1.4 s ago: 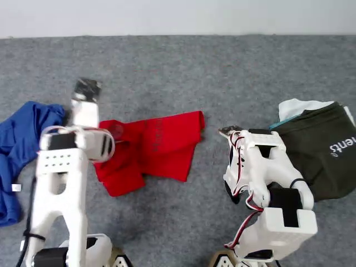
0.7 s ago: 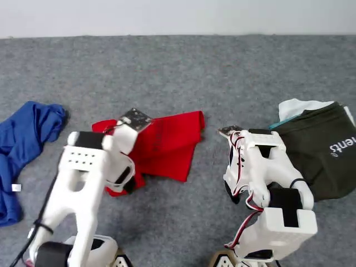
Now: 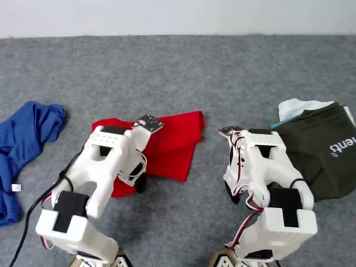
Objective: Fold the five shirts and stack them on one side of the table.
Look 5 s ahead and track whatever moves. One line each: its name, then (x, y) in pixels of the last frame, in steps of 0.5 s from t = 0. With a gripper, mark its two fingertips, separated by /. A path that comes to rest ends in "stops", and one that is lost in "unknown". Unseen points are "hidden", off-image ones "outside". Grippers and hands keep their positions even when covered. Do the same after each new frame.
red shirt: (146, 152) (145, 145) (144, 138) (143, 131) (144, 133) (144, 133) (144, 135) (142, 132) stops
left gripper: (140, 192)/(129, 186) (123, 166)/(114, 161) (105, 139)/(99, 136) (88, 112)/(85, 111) (90, 117)/(87, 116) stops
right gripper: (235, 203)/(239, 201) (221, 199)/(225, 197) (206, 195)/(211, 192) (192, 191)/(197, 187) (176, 188)/(186, 179) (172, 191)/(182, 181) (170, 179)/(175, 174) (185, 160)/(189, 157) (194, 161)/(200, 158) (196, 163)/(203, 159) (197, 163)/(204, 160)

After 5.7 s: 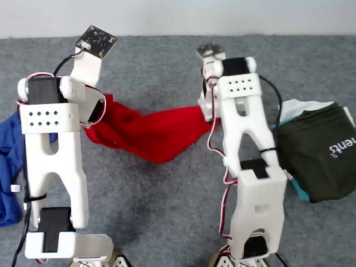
red shirt: (150, 129) (152, 128) (156, 122) (160, 121) (168, 133) (179, 123) (178, 130) stops
left gripper: (90, 117)/(87, 116) (90, 117)/(87, 116) (88, 105)/(85, 104) (83, 92)/(80, 91) (75, 84)/(71, 83) (101, 100)/(97, 99) (103, 107)/(100, 106) (104, 113)/(100, 111) (103, 116)/(100, 114) stops
right gripper: (215, 121)/(219, 120) (214, 123)/(217, 122) (214, 111)/(218, 109) (216, 98)/(221, 96) (227, 83)/(233, 81) (231, 70)/(237, 69) (218, 98)/(228, 95) (203, 140)/(215, 135) (191, 182)/(202, 174) stops

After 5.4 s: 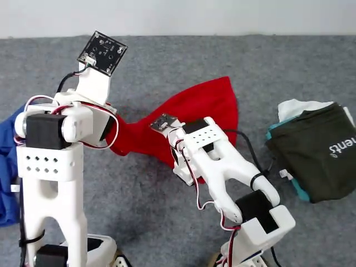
red shirt: (178, 131) (178, 131) (178, 132) (178, 132) (178, 133) (177, 132) (166, 126) (145, 135) (138, 139) (151, 102) (155, 70)
left gripper: (103, 116)/(100, 114) (103, 116)/(100, 114) (103, 116)/(100, 114) (103, 116)/(100, 114) (107, 126)/(103, 124) (108, 130)/(105, 128) (101, 101)/(95, 99) (72, 84)/(58, 84) (60, 63)/(41, 65) (79, 17)/(65, 18) (86, 11)/(77, 10)
right gripper: (193, 182)/(200, 177) (201, 173)/(206, 169) (202, 163)/(214, 157) (209, 182)/(220, 176) (203, 183)/(209, 179) (201, 170)/(205, 168) (207, 148)/(211, 146) (230, 136)/(235, 133) (245, 112)/(251, 110) (241, 51)/(247, 49) (244, 22)/(250, 21)

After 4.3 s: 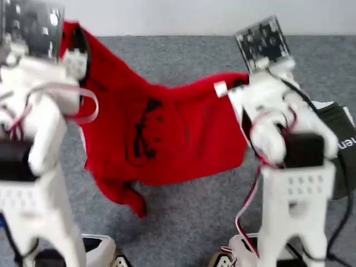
red shirt: (150, 127) (152, 65) (159, 78) (142, 88) (142, 130) (146, 159) (149, 167) (152, 173) (152, 170) (152, 167) (152, 166)
left gripper: (77, 28)/(60, 29) (82, 1)/(72, 1) (92, 26)/(84, 24) (72, 30)/(59, 30) (71, 113)/(53, 116) (68, 161)/(49, 164) (76, 164)/(64, 165) (85, 164)/(79, 162) (93, 151)/(87, 149) (97, 142)/(91, 140) (96, 130)/(89, 130)
right gripper: (238, 81)/(244, 80) (246, 4)/(252, 3) (241, 49)/(246, 48) (230, 86)/(234, 85) (249, 135)/(254, 133) (250, 169)/(255, 167) (236, 162)/(241, 161) (224, 152)/(228, 150) (216, 128)/(220, 126) (213, 129)/(217, 127) (216, 135)/(225, 131)

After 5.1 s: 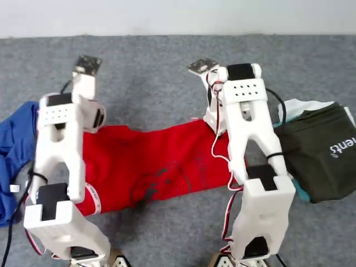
red shirt: (152, 166) (152, 165) (153, 164) (153, 164) (156, 166) (164, 170) (170, 172) stops
left gripper: (95, 128)/(88, 127) (91, 129)/(83, 127) (101, 141)/(87, 139) (104, 131)/(85, 129) (105, 128)/(83, 126) (104, 136)/(82, 132) (105, 148)/(83, 142) (108, 181)/(87, 175) (105, 200)/(84, 195) (99, 195)/(77, 190) (121, 193)/(98, 185)
right gripper: (217, 137)/(228, 132) (224, 167)/(235, 164) (231, 167)/(242, 164) (234, 173)/(241, 170) (242, 177)/(246, 175) (255, 184)/(259, 183) (258, 199)/(262, 199) (262, 197)/(266, 197) (262, 197)/(266, 197) (258, 197)/(261, 197) (258, 197)/(261, 197)

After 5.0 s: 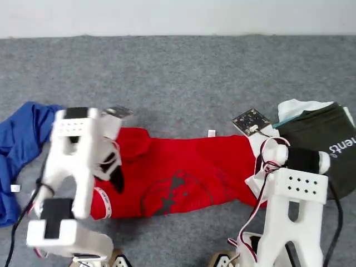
red shirt: (170, 172) (167, 175) (165, 176) (163, 177) (162, 177) stops
left gripper: (121, 193)/(98, 185) (116, 206)/(97, 197) (118, 187)/(97, 179) (120, 168)/(97, 161) (116, 156)/(93, 151) (108, 156)/(85, 154) (103, 157)/(83, 156) (93, 160)/(85, 159) (86, 155)/(81, 154) (90, 165)/(85, 164) (96, 182)/(91, 180)
right gripper: (258, 197)/(261, 197) (258, 197)/(261, 197) (249, 195)/(253, 194) (241, 193)/(245, 191) (235, 192)/(239, 189) stops

